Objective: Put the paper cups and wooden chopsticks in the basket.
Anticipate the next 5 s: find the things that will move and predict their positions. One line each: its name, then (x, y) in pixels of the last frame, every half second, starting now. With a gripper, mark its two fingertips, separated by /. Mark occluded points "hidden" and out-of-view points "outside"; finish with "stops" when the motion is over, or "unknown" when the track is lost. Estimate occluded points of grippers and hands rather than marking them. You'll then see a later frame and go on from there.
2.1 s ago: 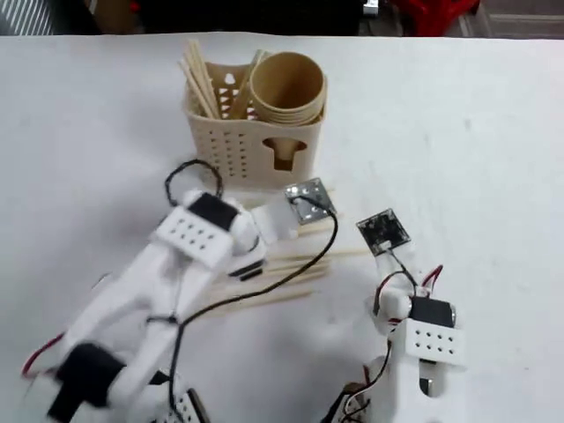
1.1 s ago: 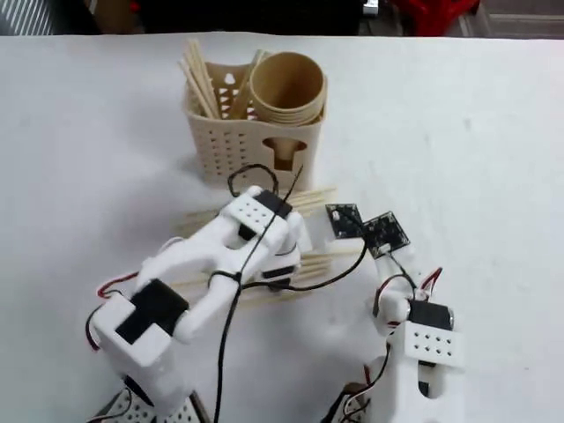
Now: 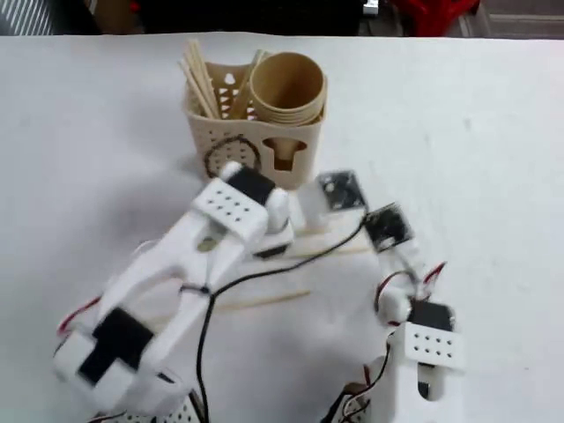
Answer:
wooden chopstick: (245, 249) (249, 144) (246, 80) (234, 78) (221, 76) (217, 93) stops
wooden chopstick: (246, 251) (251, 149) (251, 86) (245, 83) (239, 80) (241, 95) stops
wooden chopstick: (245, 253) (248, 150) (243, 114) (224, 177) (205, 239) (197, 264) stops
left gripper: (269, 238)/(272, 249) (258, 137)/(266, 147) (245, 72)/(257, 81) (227, 61)/(244, 68) (210, 50)/(231, 56) (165, 56)/(193, 59) (137, 126)/(164, 134) (171, 212)/(189, 232) (209, 251)/(223, 272) (252, 286)/(259, 312) (257, 288)/(261, 299)

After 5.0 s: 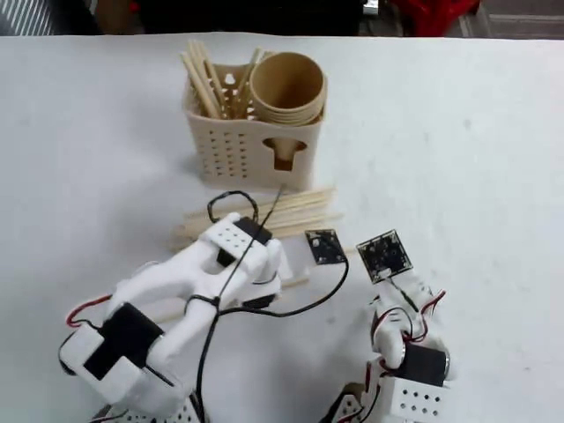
wooden chopstick: (227, 301) (223, 208) (220, 115) (217, 22) (209, 73) (206, 92) stops
wooden chopstick: (286, 256) (286, 256) (286, 256) (286, 256) (286, 256) (286, 256) (286, 256) (286, 256) (286, 256) (286, 256) (275, 234)
left gripper: (257, 288)/(261, 299) (242, 194)/(248, 202) (227, 101)/(236, 105) (211, 7)/(223, 9) (206, 45)/(231, 48) (176, 78)/(206, 91) (191, 169)/(211, 189) (207, 202)/(224, 225) (224, 222)/(238, 246) (241, 241)/(252, 267) (244, 235)/(251, 250)

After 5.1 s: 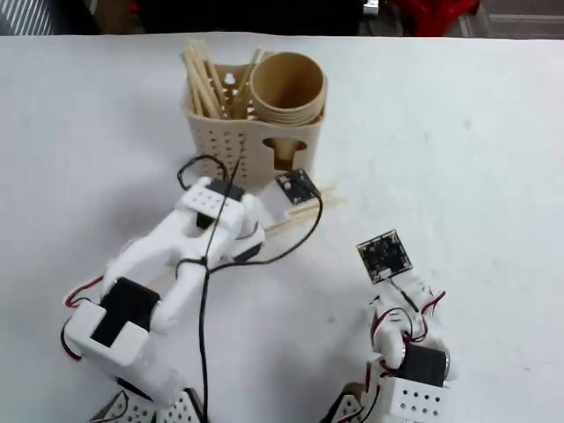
wooden chopstick: (273, 229) (276, 190) (249, 110) (215, 50) (213, 55) (221, 75) (226, 90) stops
left gripper: (245, 234)/(251, 247) (246, 199)/(252, 210) (226, 126)/(235, 133) (205, 64)/(216, 67) (208, 67)/(218, 67) (211, 78)/(225, 80) (192, 123)/(210, 128) (200, 182)/(217, 196) (225, 220)/(240, 244) (227, 223)/(239, 249) (233, 221)/(242, 241)

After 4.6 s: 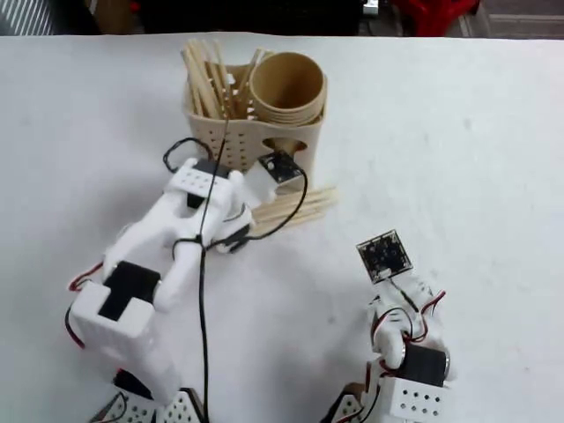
wooden chopstick: (197, 259) (200, 251) (206, 259) (212, 271) (217, 283) (219, 287) stops
small bunch of wooden chopsticks: (249, 229) (249, 223) (258, 231) (267, 241) (269, 244) (273, 245) (277, 238) (278, 187) (258, 102) (225, 39) (224, 69)
left gripper: (227, 224)/(239, 249) (235, 221)/(243, 238) (247, 228)/(253, 244) (261, 235)/(266, 253) (278, 230)/(285, 255) (293, 230)/(299, 256) (301, 223)/(306, 242) (300, 169)/(307, 182) (271, 79)/(282, 87) (223, 9)/(237, 13) (209, 21)/(230, 24)

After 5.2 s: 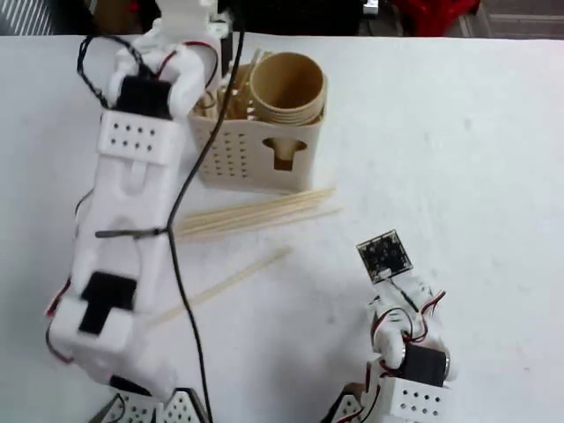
wooden chopstick: (219, 287) (219, 287) (219, 287) (219, 287) (219, 287) (220, 284) (224, 276) (228, 269) (226, 235) (218, 162) (207, 61)
small bunch of wooden chopsticks: (225, 88) (236, 108) (244, 117) stops
left gripper: (204, 30)/(229, 34) (192, 49)/(222, 50) (203, 159)/(223, 178) (219, 243)/(234, 265) (230, 248)/(241, 272) (236, 242)/(247, 264) (247, 242)/(255, 259) (258, 242)/(264, 254) (254, 209)/(260, 218) (247, 119)/(256, 127) (216, 21)/(227, 25)

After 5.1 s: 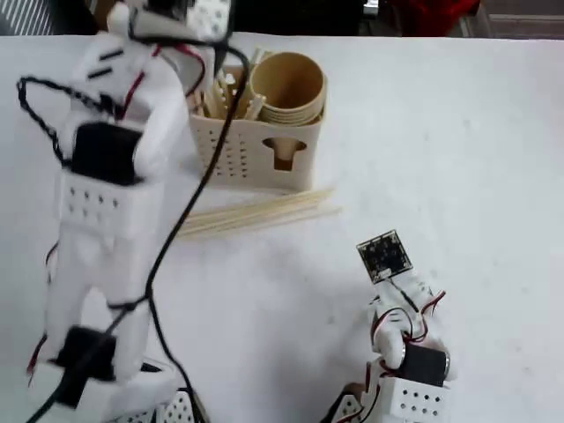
wooden chopstick: (204, 40) (227, 35) hidden (545, 48) (329, 219) (307, 234) stops
left gripper: (208, 2)/(219, 4) (229, 16)/(241, 19) (204, 21)/(233, 27) (164, 16)/(199, 19) (150, 93)/(183, 102) (210, 203)/(229, 226) (163, 211)/(187, 225) (116, 220)/(144, 224) (113, 198)/(142, 193) (129, 199)/(154, 195) (129, 199)/(154, 195)

